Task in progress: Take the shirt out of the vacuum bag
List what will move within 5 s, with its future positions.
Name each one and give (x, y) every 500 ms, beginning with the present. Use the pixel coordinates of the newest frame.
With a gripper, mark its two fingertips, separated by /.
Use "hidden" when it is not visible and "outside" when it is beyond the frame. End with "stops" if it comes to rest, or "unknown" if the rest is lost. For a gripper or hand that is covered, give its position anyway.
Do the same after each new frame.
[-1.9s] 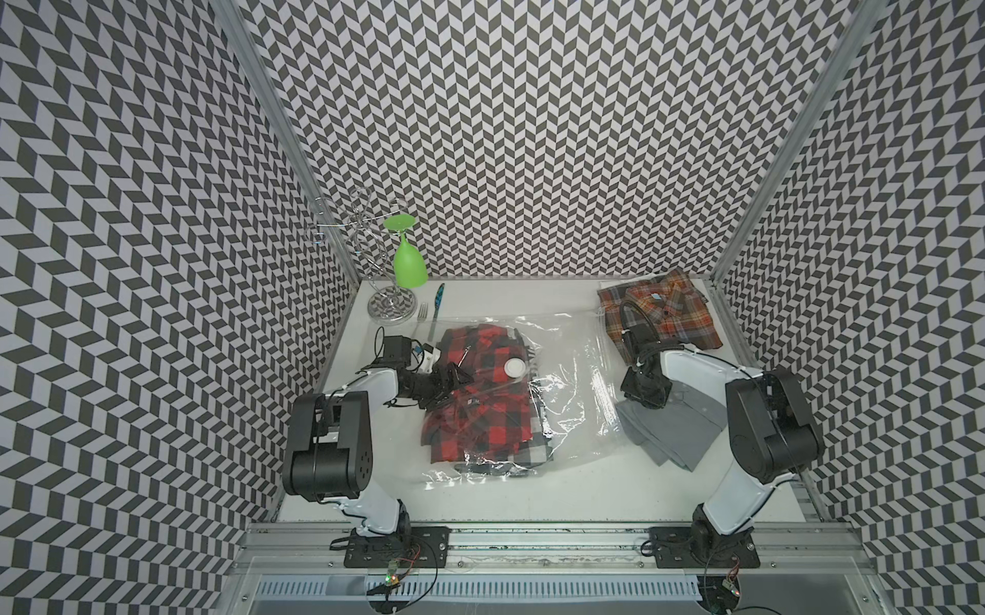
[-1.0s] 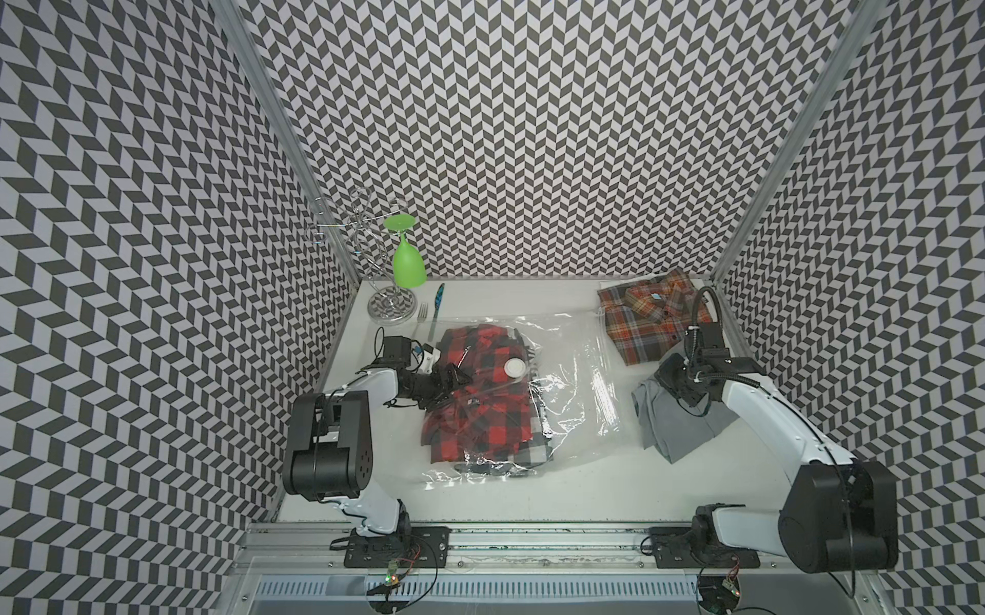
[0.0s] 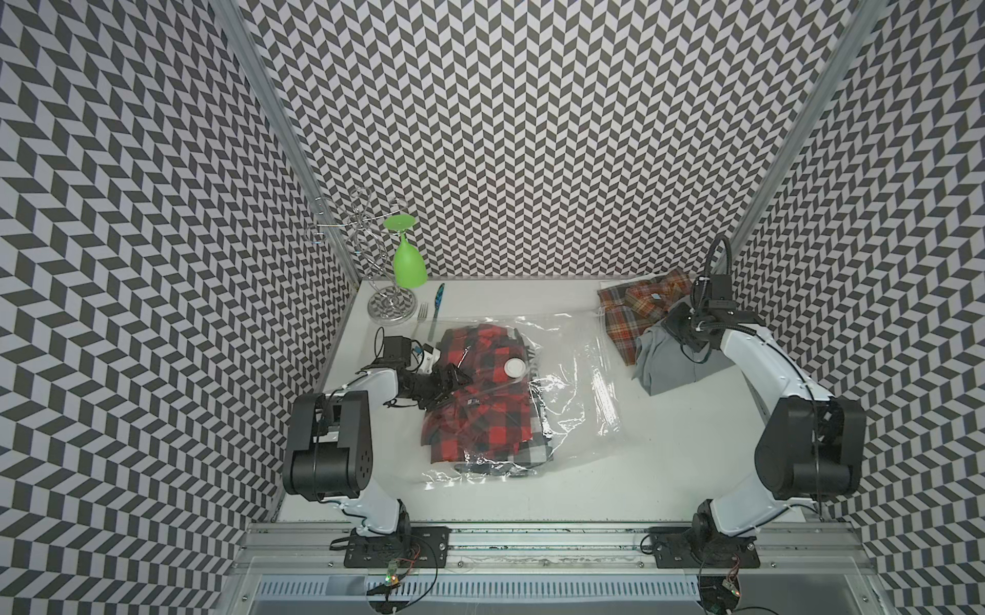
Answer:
gray shirt: (680, 355) (674, 346) (668, 339) (667, 335) stops
robot's left gripper: (453, 397)/(471, 382) (453, 397)/(471, 382) (453, 397)/(471, 382) (453, 397)/(473, 382) (453, 366)/(482, 351) (519, 349)/(550, 339) (583, 351)/(619, 348) (582, 363)/(620, 364) (593, 370)/(599, 371) (591, 370)/(591, 370) (592, 354)/(592, 354)
robot's right gripper: (671, 327)/(672, 328) (659, 314)/(661, 315) (648, 309)/(650, 310) (637, 257)/(661, 273) (624, 336)/(629, 342) (609, 389)/(612, 393) (609, 397)/(611, 399) (598, 398)/(600, 399) (594, 397)/(596, 398) (595, 394)/(597, 395) (581, 381)/(583, 384)

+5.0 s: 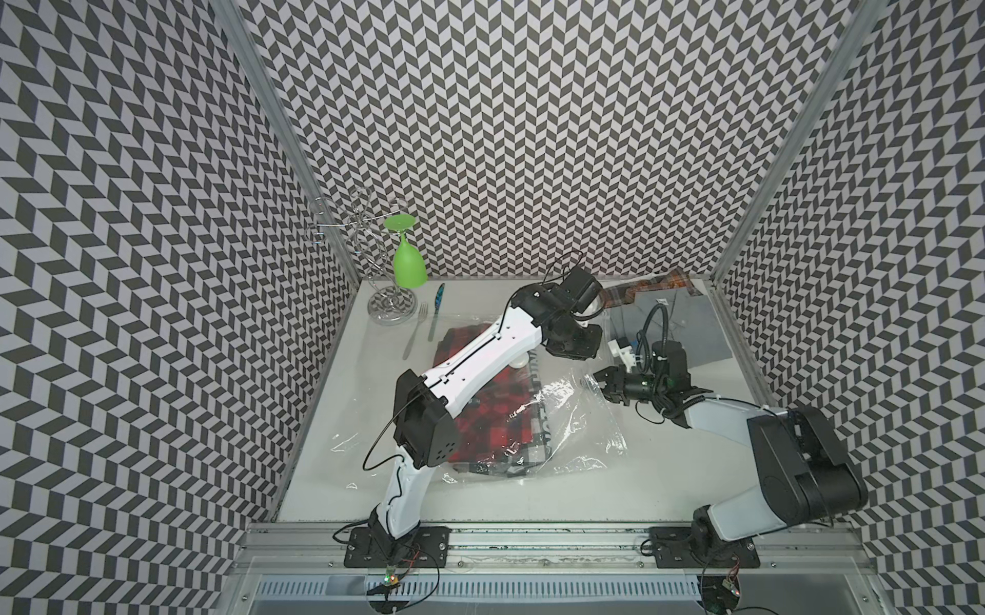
red plaid shirt: (480, 395) (480, 395) (482, 395) (485, 395) (485, 397) (485, 397) (482, 398) (480, 398) (485, 399) (495, 400) (515, 399)
robot's left gripper: (592, 354)/(592, 354) (591, 350)/(591, 350) (591, 342)/(592, 342) (591, 341)/(592, 341) (584, 339)/(585, 339) (579, 341)/(580, 341) (577, 343)/(578, 342) (574, 345)/(574, 345) (553, 340)/(553, 340) (536, 346)/(536, 346) (524, 348)/(525, 348)
robot's right gripper: (581, 381)/(583, 384) (555, 389)/(557, 392) (530, 391)/(532, 394) (524, 391)/(528, 395) (524, 390)/(531, 395) (524, 388)/(533, 393) (522, 389)/(532, 393) (513, 389)/(515, 390) (513, 381)/(514, 382) (518, 376)/(518, 376) (530, 366)/(530, 366)

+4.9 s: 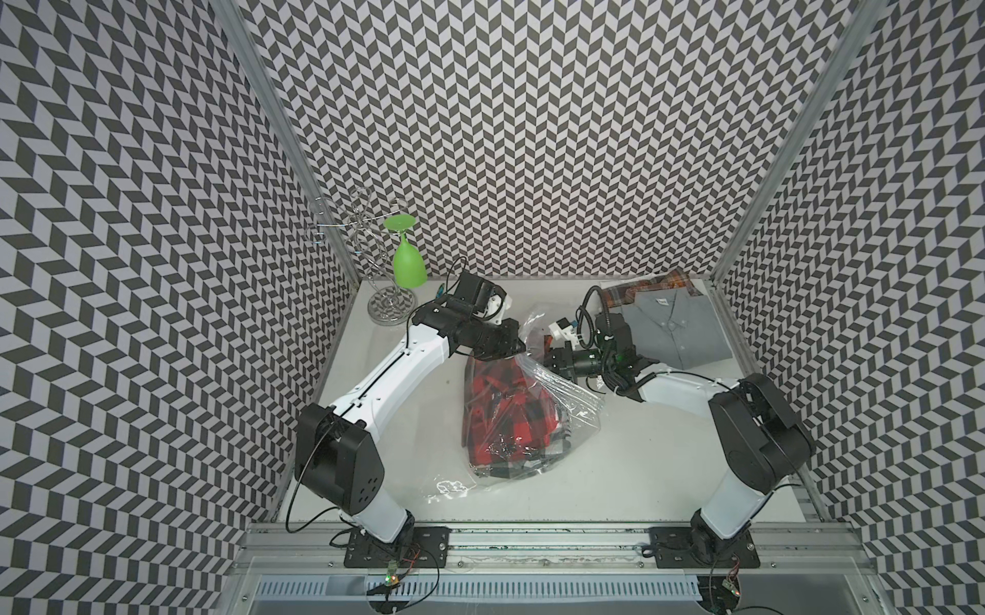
clear vacuum bag: (494, 406) (497, 407) (502, 407) (516, 409) (508, 412) (502, 412) (500, 411) (499, 411) (496, 409) (483, 406) (480, 404)
red plaid shirt: (512, 400) (526, 395) (557, 389) (565, 398) (556, 406) (546, 403) (548, 403) (582, 406) (616, 409) (614, 417) (610, 417)
gray and white checked shirt: (516, 407) (520, 407) (523, 409) (523, 414) (508, 418) (500, 417) (497, 415) (496, 413) (494, 411) (485, 407) (480, 406)
robot's left gripper: (525, 347)/(525, 347) (522, 351)/(522, 351) (521, 354)/(521, 354) (510, 352)/(540, 342) (472, 385)/(488, 377) (477, 385)/(480, 384) (481, 391)/(481, 390) (480, 389)/(480, 389) (474, 387)/(475, 387) (466, 383)/(466, 382) (461, 381)/(462, 381)
robot's right gripper: (529, 367)/(529, 368) (544, 356)/(544, 357) (581, 350)/(581, 351) (597, 381)/(597, 381) (591, 402)/(591, 402) (582, 398)/(583, 398) (585, 397)/(585, 397) (616, 401)/(617, 401) (651, 403)/(651, 404) (651, 419)/(655, 426) (651, 387)/(665, 403)

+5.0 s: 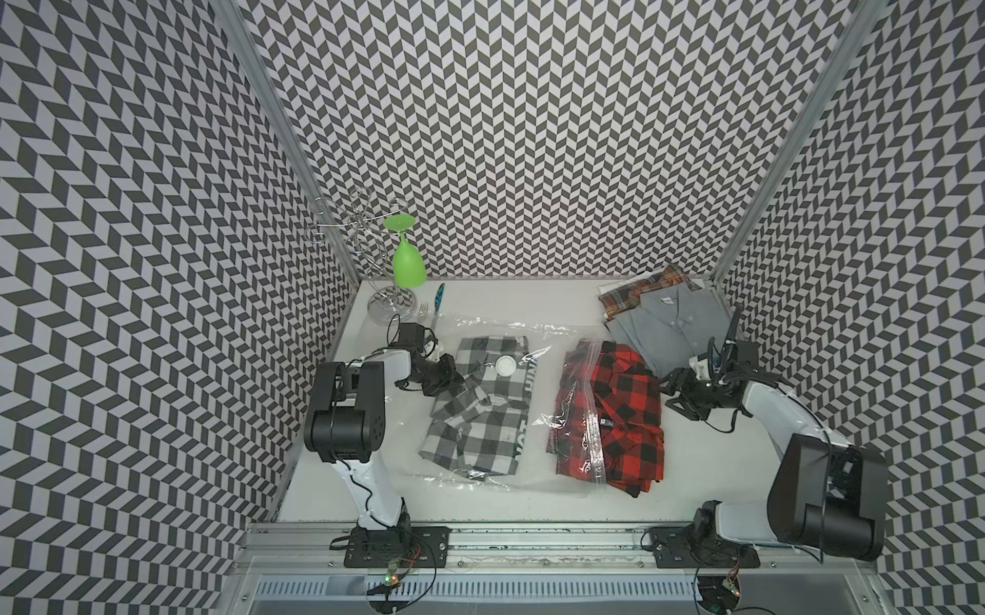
robot's left gripper: (461, 381)/(462, 381) (461, 381)/(462, 381) (461, 383)/(462, 382) (461, 383)/(462, 382) (461, 383)/(462, 382) (461, 383)/(463, 381) (462, 383)/(464, 382) (468, 383)/(473, 380) (472, 386)/(479, 382) (490, 391)/(497, 387) (500, 392)/(507, 389)
robot's right gripper: (651, 387)/(665, 403) (598, 393)/(614, 401) (574, 401)/(592, 406) (572, 404)/(593, 405) (624, 392)/(649, 401) (628, 401)/(649, 413) (635, 384)/(657, 395) (646, 392)/(664, 403) (647, 398)/(651, 400) (647, 387)/(647, 388) (641, 375)/(641, 375)

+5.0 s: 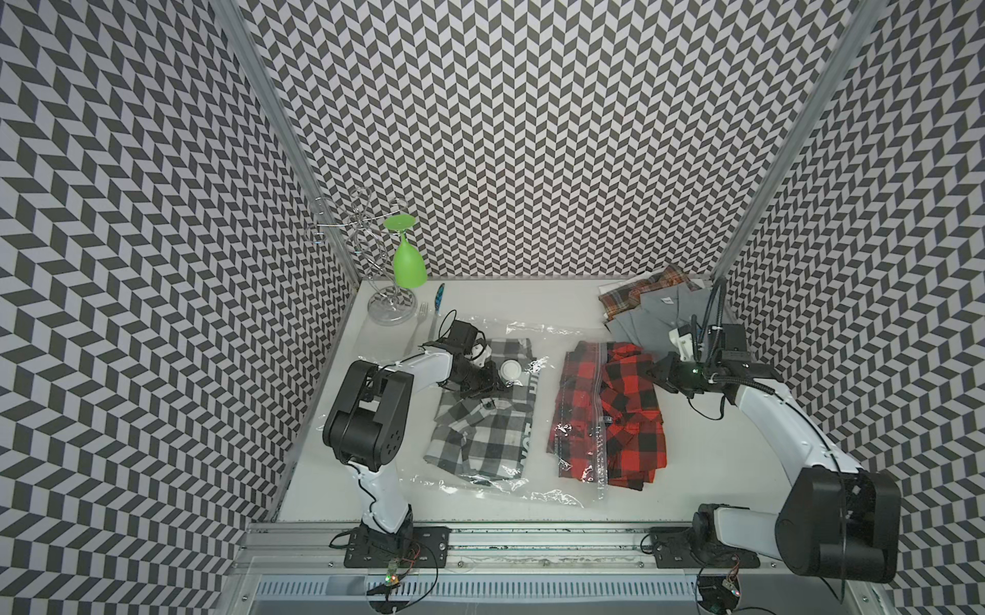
red plaid shirt: (617, 414) (618, 414) (632, 402) (649, 374) (662, 336) (673, 331) stops
robot's right gripper: (641, 373)/(641, 373) (639, 371)/(639, 371) (655, 353)/(655, 353) (660, 323)/(661, 323) (671, 283)/(672, 283) (722, 305)/(722, 307) (723, 306)/(737, 326) (672, 345)/(700, 359) (637, 378)/(670, 378) (636, 370)/(670, 362) (640, 361)/(674, 354)

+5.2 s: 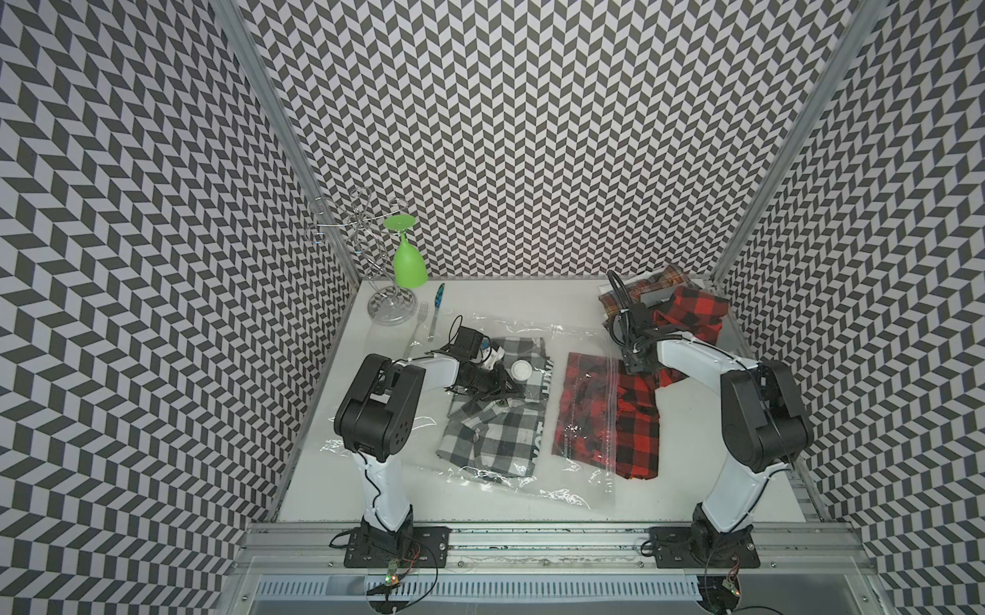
red plaid shirt: (674, 337) (674, 336) (675, 335) (678, 332) (683, 325) (689, 317) (713, 307) (720, 307) (682, 327) (667, 331) (663, 329)
robot's right gripper: (640, 362)/(672, 355) (648, 363)/(659, 362) (652, 362)/(654, 362) (655, 358)/(656, 358) (661, 334)/(663, 334) (685, 308)/(686, 309) (721, 280)/(722, 281) (721, 279)/(722, 281) (648, 306)/(649, 306) (632, 313)/(634, 315) (647, 281)/(662, 296)

